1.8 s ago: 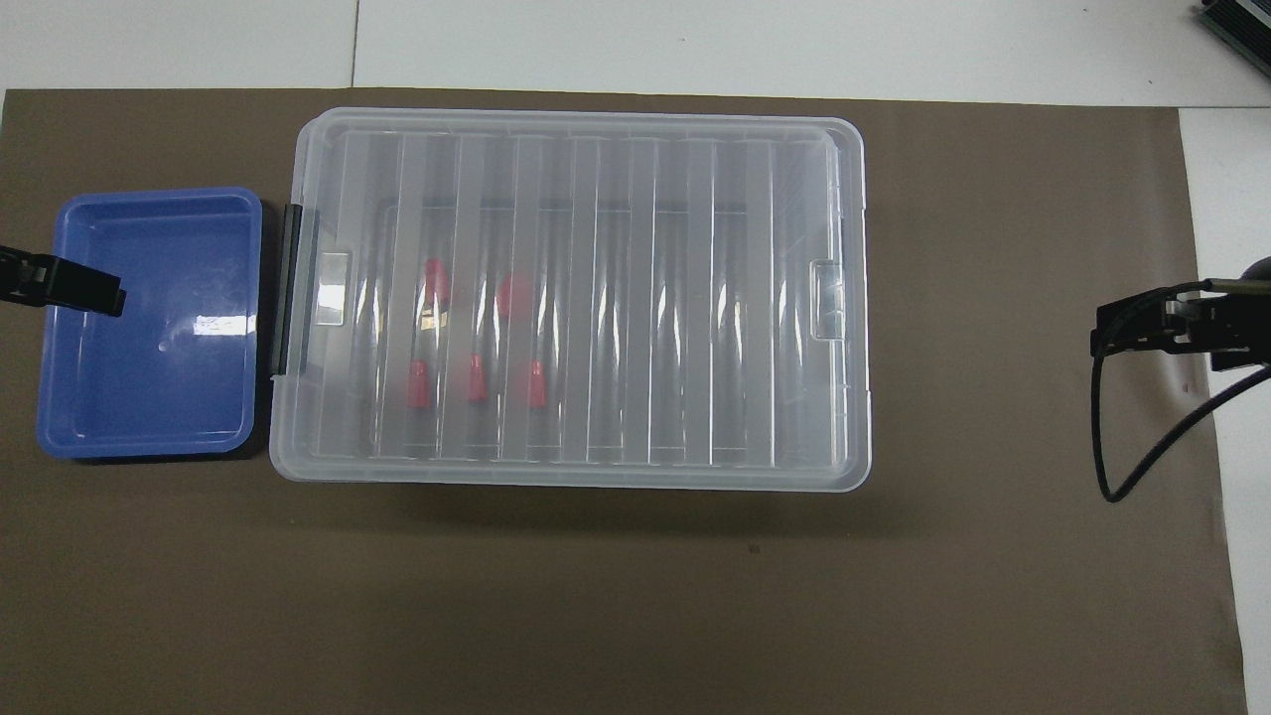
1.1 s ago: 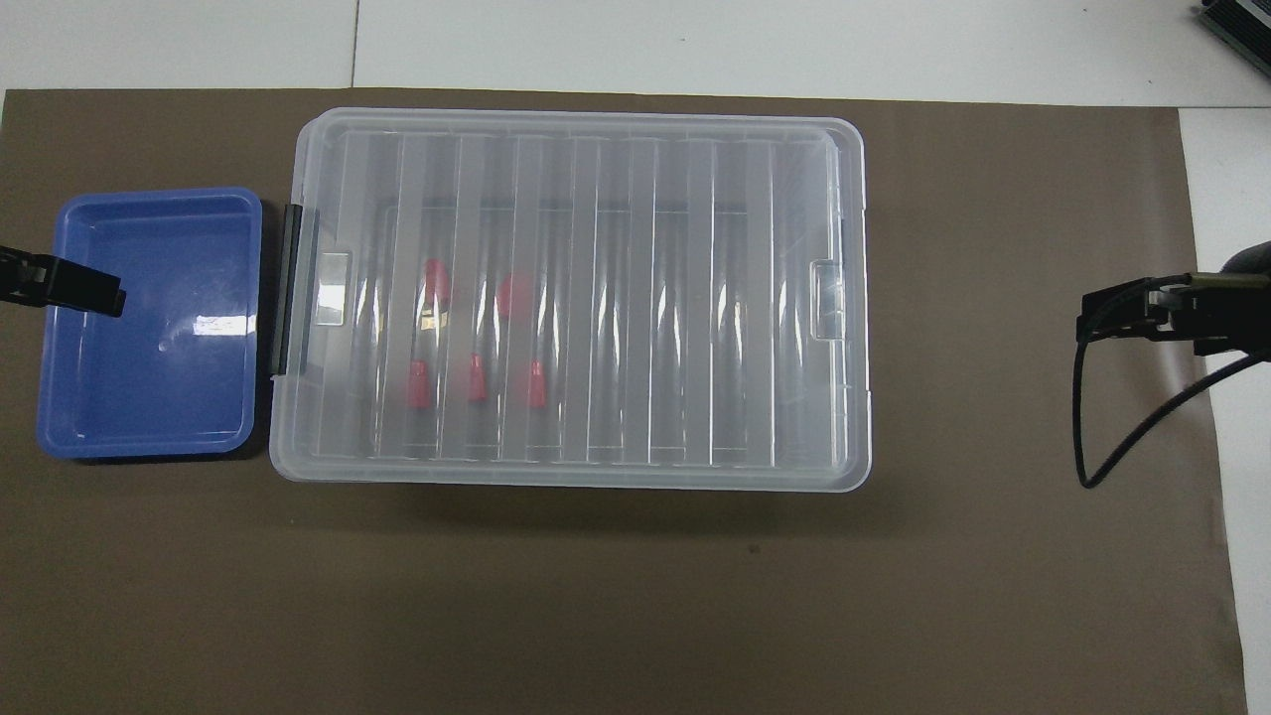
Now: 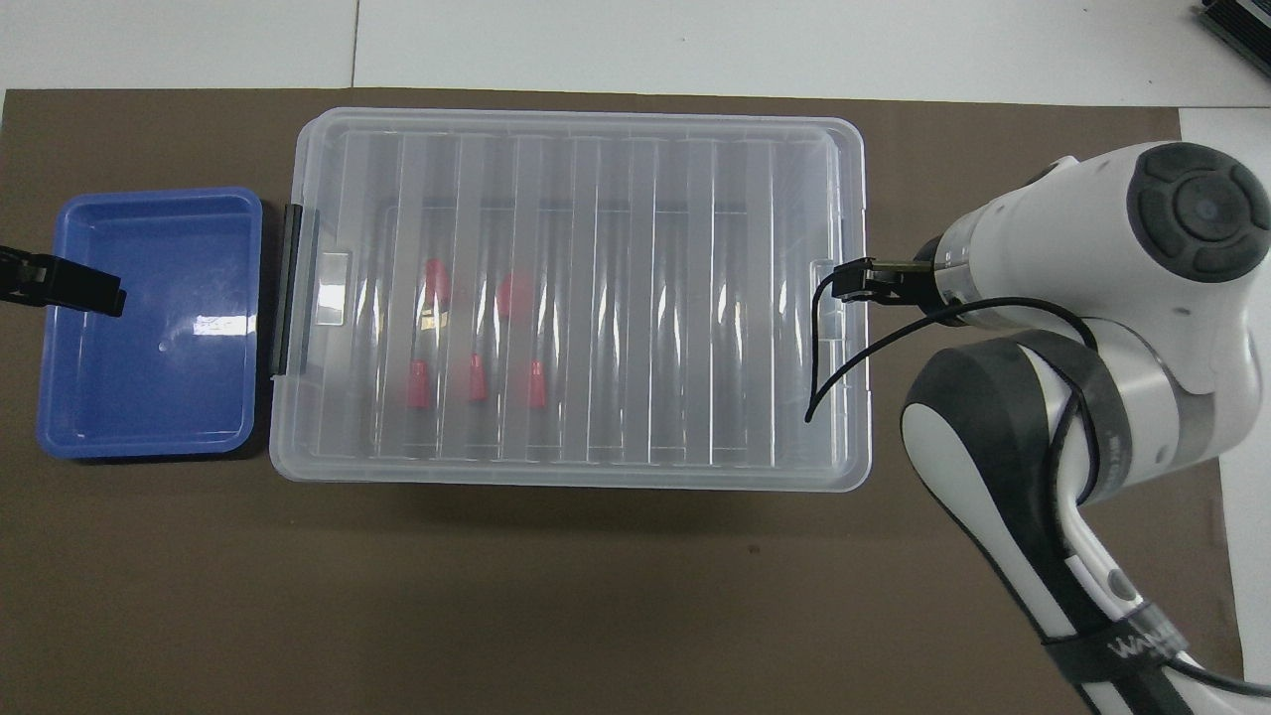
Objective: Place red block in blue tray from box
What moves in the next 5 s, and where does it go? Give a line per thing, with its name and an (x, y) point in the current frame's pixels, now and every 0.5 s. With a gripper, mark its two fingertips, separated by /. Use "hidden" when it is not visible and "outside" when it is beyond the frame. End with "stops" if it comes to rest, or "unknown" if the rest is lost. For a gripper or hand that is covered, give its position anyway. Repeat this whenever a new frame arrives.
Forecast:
clear plastic lid: (574, 296) (574, 296) (576, 296) (601, 296) (631, 296) (684, 296) (762, 296) (785, 296) (796, 297) stops
robot's left gripper: (107, 299)/outside (108, 299)/outside (108, 299)/outside (108, 299)/outside (111, 299)/outside (153, 274)/(37, 283) (266, 261)/(164, 287) (385, 280)/(294, 304) (451, 261)/(375, 289) (472, 262)/(403, 287) (461, 253)/(395, 278)
robot's right gripper: (938, 301)/(852, 292) (919, 310)/(837, 302) (922, 316)/(840, 312) (946, 308)/(864, 309) (1002, 296)/(920, 303) (1039, 295)/(956, 304) (1104, 291)/(1022, 309) (1134, 293)/(1053, 314) (1144, 296)/(1061, 318) (1183, 328)/(1082, 334) (1218, 329)/(1105, 318)

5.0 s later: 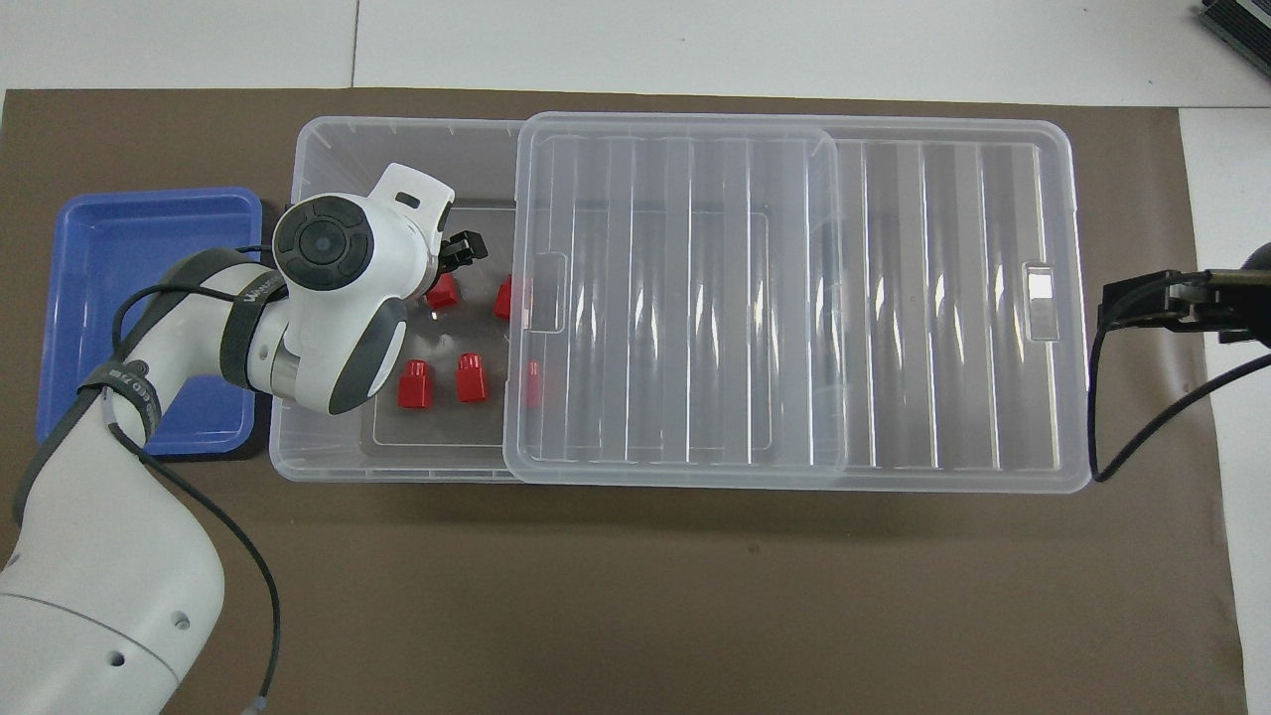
red block: (439, 286) (439, 286) (439, 286) (438, 289) (432, 289) (418, 282) (378, 278) (291, 287) (183, 293) (46, 296) (67, 320)
robot's left gripper: (461, 253)/(396, 278) (466, 261)/(401, 285) (463, 272)/(398, 291) (452, 277)/(413, 288) (445, 279)/(421, 286) (426, 264)/(400, 272) (399, 264)/(371, 272) (302, 277)/(268, 284) (165, 282)/(127, 285) (48, 291)/(12, 289) (85, 320)/(52, 317)
robot's right gripper: (1221, 330)/(1107, 318) (1230, 328)/(1115, 314) (1211, 339)/(1098, 326) (1205, 343)/(1093, 329) stops

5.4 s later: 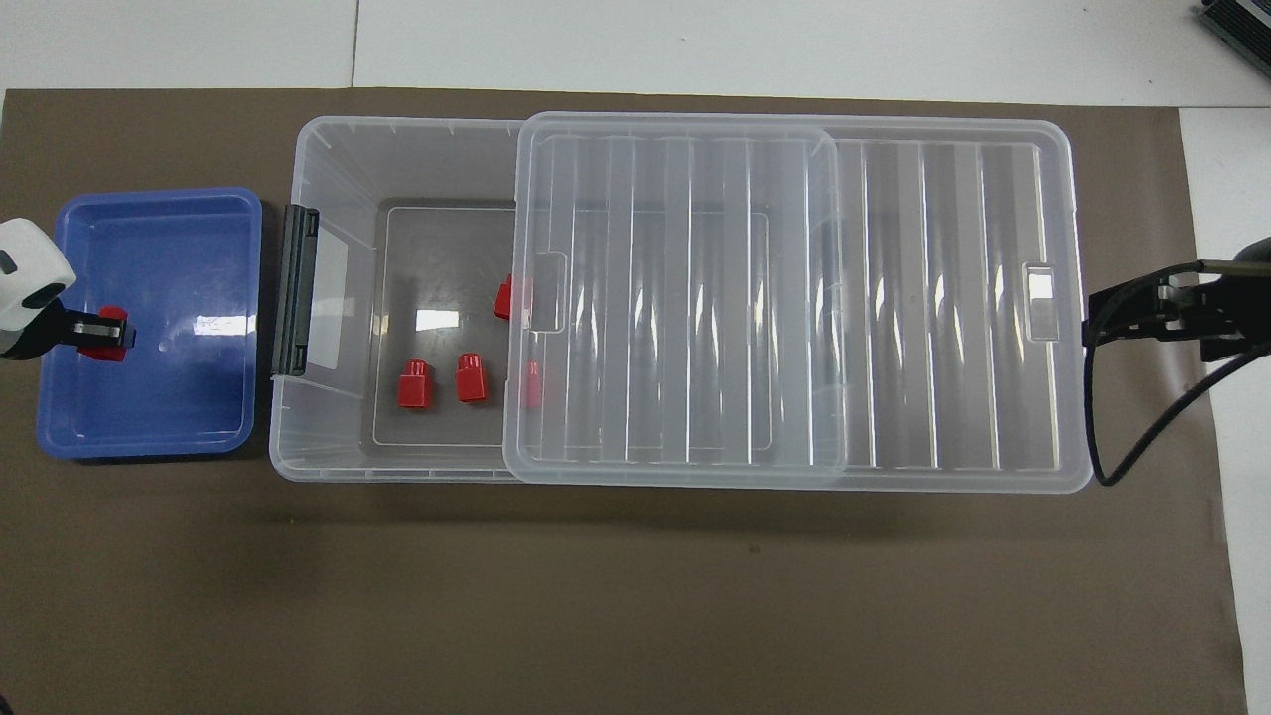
clear plastic lid: (798, 298) (798, 298) (798, 298) (798, 298) (798, 298) (798, 298) (769, 298) (705, 297) (638, 296) (597, 296) (572, 296)
red block: (105, 334) (161, 333) (181, 323) stops
robot's left gripper: (131, 337)/(101, 334) (179, 329)/(152, 329) (195, 320)/(169, 320) (198, 318)/(172, 318) (213, 316)/(163, 316) (194, 311)/(141, 311) (133, 308)/(58, 307) (137, 326)/(40, 313) (212, 326)/(116, 308) (239, 322)/(140, 313) (245, 329)/(148, 320)
robot's right gripper: (1204, 348)/(1092, 334) (1204, 334)/(1097, 319) (1173, 316)/(1141, 310) (1163, 299)/(1154, 298) (1131, 290)/(1122, 289) (1099, 287)/(1097, 287) (1050, 285)/(1050, 285) (988, 286)/(987, 286) (932, 292)/(931, 292) (893, 299)/(892, 299) (871, 306)/(871, 306)

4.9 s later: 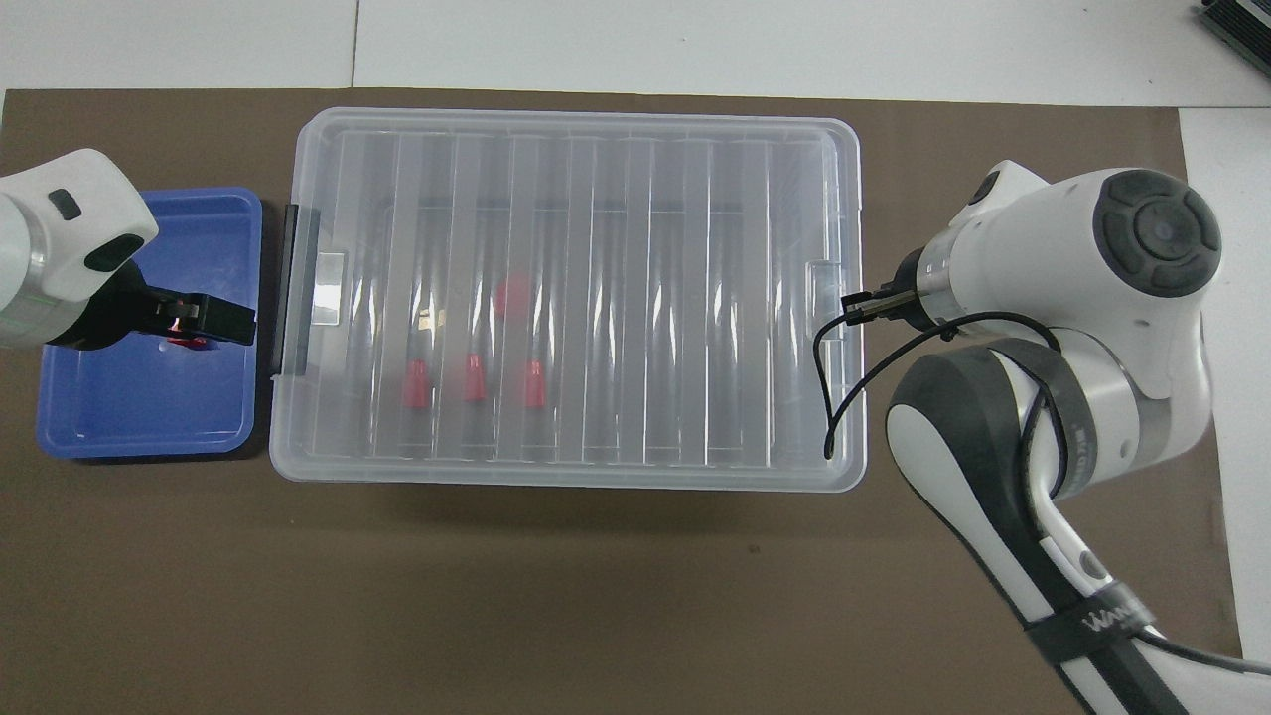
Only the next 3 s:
robot's left gripper: (243, 328)/(145, 319) (248, 326)/(151, 316) (243, 322)/(145, 312) (234, 321)/(135, 311) stops
robot's right gripper: (871, 306)/(871, 306) (876, 308)/(875, 308) (998, 315)/(975, 317) (1177, 332)/(1078, 329) (1230, 328)/(1119, 320) (1218, 343)/(1106, 335) (1216, 346)/(1104, 337)

